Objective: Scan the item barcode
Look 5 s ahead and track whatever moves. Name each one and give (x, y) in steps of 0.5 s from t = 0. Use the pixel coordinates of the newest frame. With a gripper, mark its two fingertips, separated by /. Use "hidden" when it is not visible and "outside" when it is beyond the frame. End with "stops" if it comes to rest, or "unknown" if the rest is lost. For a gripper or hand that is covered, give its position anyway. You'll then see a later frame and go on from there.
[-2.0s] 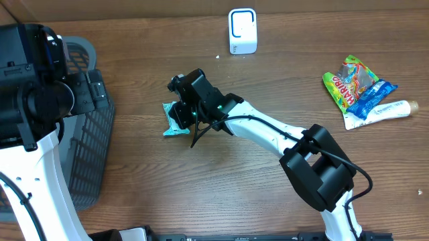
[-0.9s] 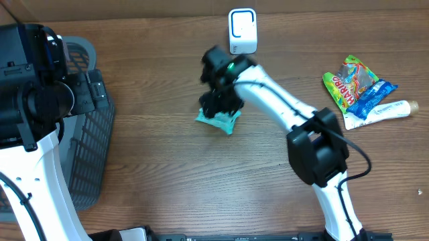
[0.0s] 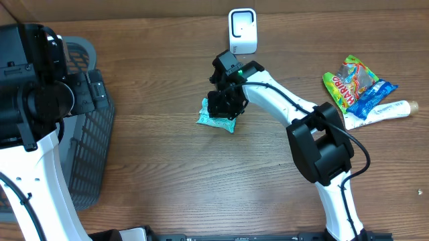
teal wipes packet: (217, 116) (225, 116) (226, 116) (222, 117) (216, 116) (221, 111) (239, 101) (247, 92) (258, 68) (258, 41) (255, 14)
robot's right gripper: (211, 117)/(214, 117) (211, 112)/(231, 110) (236, 104)/(257, 106) (227, 110)/(244, 117) (223, 123)/(230, 127) (229, 118)/(229, 118) (248, 105)/(248, 105) (260, 94)/(260, 94) (269, 75)/(269, 75) outside (262, 4)/(262, 3)

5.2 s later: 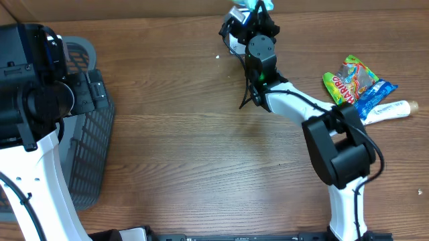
teal wipes packet: (253, 3) (256, 15) (256, 1) (257, 3) (257, 5) (257, 15) (304, 39) (371, 69) (366, 85) stops
robot's right gripper: (260, 7)/(260, 7) (264, 19)/(264, 19) (262, 5)/(262, 5) (263, 6)/(263, 6) (265, 6)/(265, 6) (254, 26)/(254, 26) (329, 48)/(329, 48) (374, 84)/(374, 84) (363, 80)/(377, 100) (331, 83)/(349, 98) (287, 102)/(316, 112)

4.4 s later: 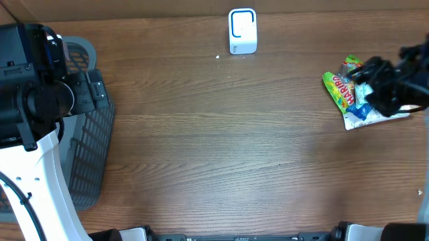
robot's left gripper: (49, 101)/(98, 89) (49, 101)/(98, 89) (49, 101)/(98, 89) (49, 101)/(98, 89) (49, 101)/(98, 89) (49, 101)/(98, 89) (49, 101)/(98, 89) (49, 101)/(98, 89) (49, 100)/(98, 89) (80, 70)/(126, 63) (103, 121)/(143, 118)
robot's right gripper: (346, 76)/(364, 96) (291, 99)/(311, 107) (300, 119)/(335, 122) (342, 115)/(390, 116) (342, 97)/(388, 98) (318, 131)/(356, 128) (312, 137)/(347, 133) stops

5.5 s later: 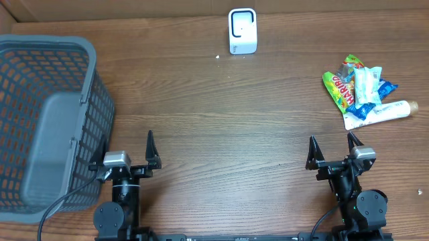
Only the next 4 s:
robot's left gripper: (107, 135)/(145, 131) (109, 145)/(145, 139) stops

